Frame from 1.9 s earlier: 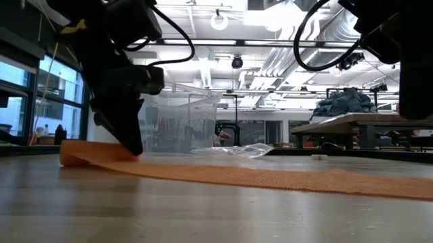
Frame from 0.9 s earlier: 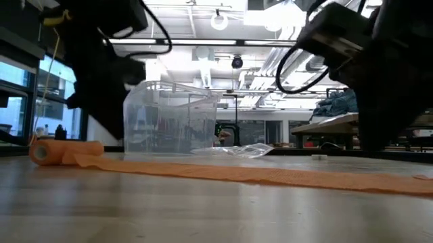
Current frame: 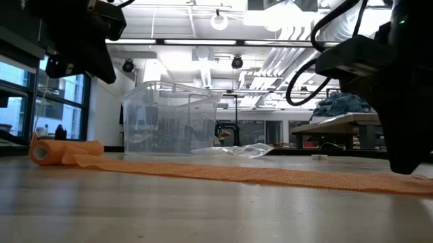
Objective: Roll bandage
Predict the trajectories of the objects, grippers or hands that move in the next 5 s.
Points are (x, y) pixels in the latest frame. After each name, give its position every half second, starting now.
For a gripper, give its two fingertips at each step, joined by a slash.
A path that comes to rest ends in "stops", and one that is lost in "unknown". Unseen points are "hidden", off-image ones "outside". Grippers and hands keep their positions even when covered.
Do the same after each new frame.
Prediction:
orange bandage roll: (200, 171) (200, 167) (203, 168) (207, 169) (211, 170) (213, 171) (213, 171) (213, 171) (212, 170) (216, 169) (227, 167)
robot's left gripper: (114, 82)/(114, 82) (94, 83)/(94, 83) (84, 109)/(84, 109) (77, 147)/(77, 147) (79, 153)/(79, 153) (99, 139)/(99, 139) (126, 137)/(126, 137) (119, 156)/(119, 156) (123, 150)/(123, 150) (112, 153)/(112, 153) (119, 139)/(119, 139)
robot's right gripper: (399, 174)/(399, 174) (427, 176)/(427, 176) (416, 173)/(416, 173) outside outside outside outside outside outside outside outside

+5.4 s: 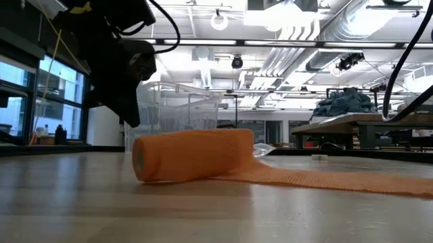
orange bandage roll: (237, 166) (231, 167) (231, 167) (234, 168) (237, 168) (238, 169) (238, 169) (239, 169) (237, 171) (217, 168) (165, 155)
robot's left gripper: (137, 127)/(137, 127) (143, 114)/(143, 114) (146, 83)/(146, 83) (197, 121)/(197, 121) (175, 141)/(175, 141) (190, 67)/(190, 67) (184, 134)/(184, 134) (193, 133)/(193, 133) (190, 143)/(190, 143) (161, 159)/(161, 159) (171, 130)/(171, 130)

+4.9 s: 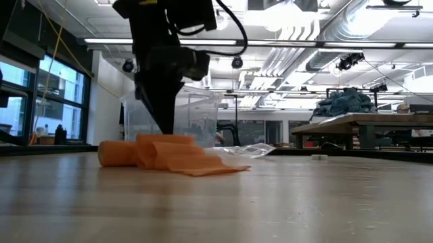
orange bandage roll: (165, 155) (165, 155) (165, 155) (178, 157) (216, 167) (233, 173) (233, 172) (233, 172) (233, 171) (230, 169) (234, 169)
robot's left gripper: (169, 134)/(169, 134) (170, 121)/(170, 121) (173, 121)/(173, 121) (175, 120)/(175, 120) (163, 117)/(163, 117) (151, 127)/(151, 127) (157, 134)/(157, 134) (163, 144)/(163, 144) (155, 144)/(155, 144) (147, 137)/(147, 137) (159, 111)/(159, 111)
robot's right gripper: outside (399, 208)/(399, 208) (225, 140)/(225, 140) (245, 179)/(245, 179) outside outside outside outside outside outside outside

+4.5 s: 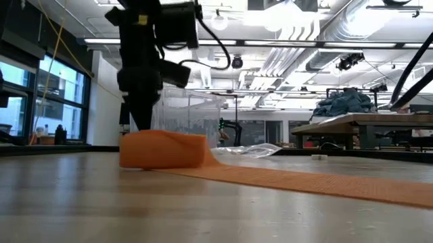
orange bandage roll: (230, 169) (234, 169) (236, 170) (245, 171) (252, 172) (254, 172) (257, 172) (263, 172) (267, 172) stops
robot's left gripper: (147, 137)/(147, 137) (159, 111)/(159, 111) (168, 138)/(168, 138) (164, 141)/(164, 141) (188, 89)/(188, 89) (172, 160)/(172, 160) (178, 143)/(178, 143) (168, 145)/(168, 145) (175, 126)/(175, 126) (196, 138)/(196, 138) (205, 137)/(205, 137)

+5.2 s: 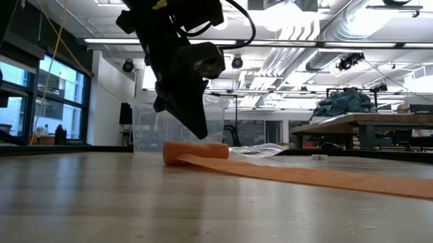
orange bandage roll: (267, 171) (267, 171) (267, 171) (267, 171) (273, 170) (281, 169) (302, 164) (404, 137) (399, 171) (402, 172) (398, 173)
clear plastic bin: (179, 122) (179, 122) (179, 122) (179, 122) (179, 122) (179, 122) (177, 122) (169, 122) stops
robot's left gripper: (205, 137)/(205, 137) (209, 120)/(209, 120) (205, 122)/(205, 122) (203, 136)/(203, 136) (201, 148)/(201, 148) (178, 159)/(178, 159) (176, 154)/(176, 154) (160, 146)/(160, 146) (206, 124)/(206, 124) (201, 114)/(201, 114) (193, 106)/(193, 106)
robot's right gripper: outside (410, 115)/(410, 115) (345, 158)/(345, 158) (383, 193)/(383, 193) (413, 201)/(413, 201) outside outside outside outside outside outside

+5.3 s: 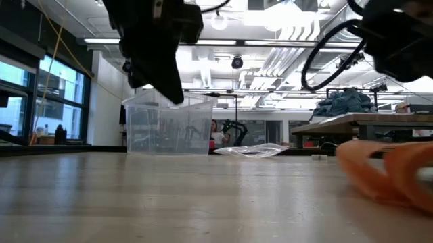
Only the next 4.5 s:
orange bandage roll: (396, 173) (356, 172) (316, 171) (284, 170) (284, 170) (283, 170) (284, 169) (286, 174) (318, 179) (324, 179)
robot's left gripper: (182, 100)/(182, 100) (181, 59)/(181, 59) (211, 87)/(211, 87) (248, 111)/(248, 111) (268, 103)/(268, 103) (282, 134)/(282, 134) (230, 176)/(230, 176) (169, 196)/(169, 196) (178, 155)/(178, 155) (271, 53)/(278, 33)
robot's right gripper: outside (195, 47)/(195, 47) (360, 110)/(360, 110) (385, 148)/(385, 148) (357, 164)/(357, 164) (346, 164)/(346, 164) outside outside outside outside

